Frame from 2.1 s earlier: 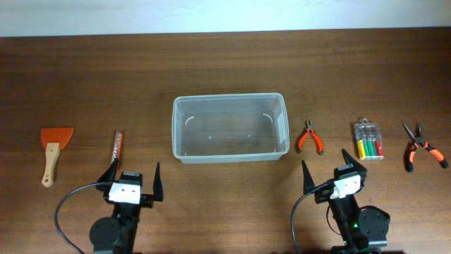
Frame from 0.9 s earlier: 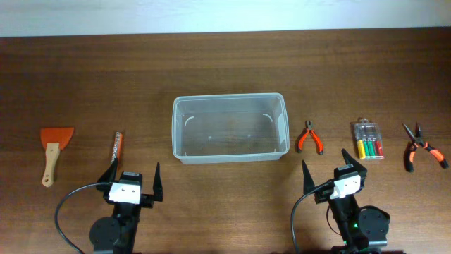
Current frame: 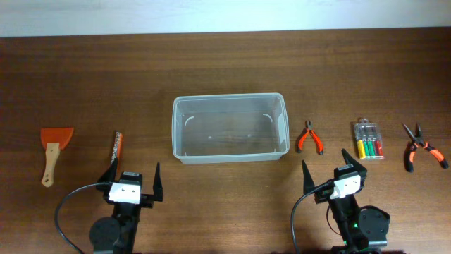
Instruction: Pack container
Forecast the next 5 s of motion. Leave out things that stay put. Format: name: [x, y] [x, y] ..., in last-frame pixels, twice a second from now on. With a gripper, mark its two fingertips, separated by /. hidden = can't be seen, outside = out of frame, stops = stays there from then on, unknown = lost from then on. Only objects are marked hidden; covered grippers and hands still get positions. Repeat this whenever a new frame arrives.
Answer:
robot's right gripper: [304, 162]/[341, 151] [305, 161]/[341, 151] [313, 159]/[350, 153] [382, 142]/[435, 151] outside outside outside [430, 130]/outside [413, 124]/outside [407, 132]/[443, 142] [417, 139]/[450, 154]

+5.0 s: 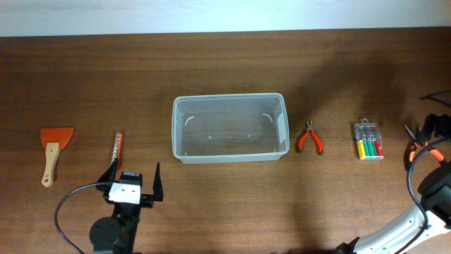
robot's right gripper: [418, 140]/outside [410, 133]/[443, 149] [405, 139]/[437, 155] [406, 137]/[438, 153] [398, 143]/[429, 158] [398, 143]/[428, 158] [394, 147]/[424, 162] [398, 149]/[420, 160] [402, 150]/[417, 157] [406, 150]/[414, 154] [408, 151]/[413, 153]

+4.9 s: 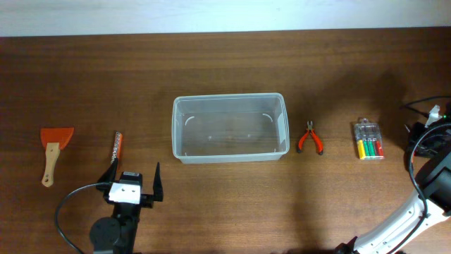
orange and black needle-nose pliers: [423, 147] [422, 147] [425, 144] [409, 125] [358, 89] [313, 84] [274, 100] [243, 115] [242, 123] [240, 127] [242, 131]
robot's right gripper: [406, 150]/[415, 154] [410, 152]/[411, 152] [409, 154]/[411, 155] [422, 128]/[424, 129] [372, 78]/[374, 78] [266, 88]/[267, 86] [241, 107]/[242, 105] [243, 127]/[245, 126] [241, 131]/[243, 129] [239, 135]/[241, 132] [236, 135]/[241, 129]

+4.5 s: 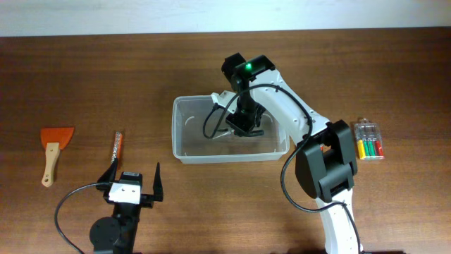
robot's right gripper: [239, 135]/[241, 132] [236, 135]/[241, 129] [239, 121]/[260, 97] [301, 89]/[337, 74] [348, 115]/[388, 110] [326, 137]/[358, 130] [318, 136]/[348, 130] [314, 143]/[342, 135] [316, 140]/[343, 131] [314, 140]/[341, 130] [311, 141]/[338, 130]

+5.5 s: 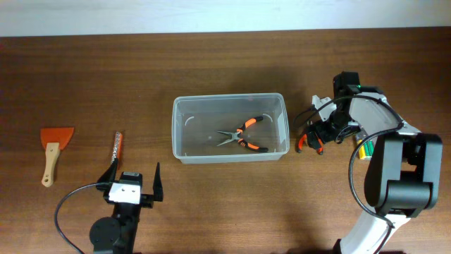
robot's right gripper: [310, 145]/[336, 135] [311, 145]/[337, 135] [312, 146]/[338, 137] [312, 147]/[339, 137] [313, 147]/[340, 137] [312, 147]/[339, 137] [307, 147]/[334, 136] [307, 147]/[334, 136] [306, 148]/[333, 137] [307, 147]/[331, 138] [308, 146]/[327, 139]

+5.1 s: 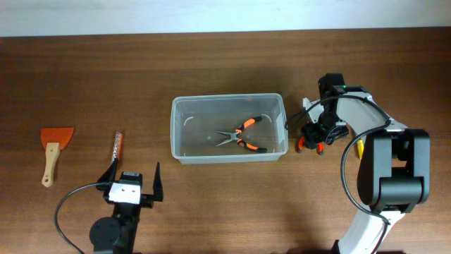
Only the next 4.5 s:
small red-handled cutting pliers: [309, 138] [310, 138] [311, 138] [312, 138] [314, 132] [318, 115] [320, 93] [290, 91] [256, 104] [249, 117]
robot's right gripper: [308, 146]/[327, 139] [310, 145]/[325, 139] [313, 141]/[322, 138] [315, 141]/[320, 139] [318, 139]/[320, 138] [322, 118]/[323, 117] [328, 94]/[328, 94] [300, 88]/[300, 88] [252, 106]/[253, 105] [252, 116]/[252, 116]

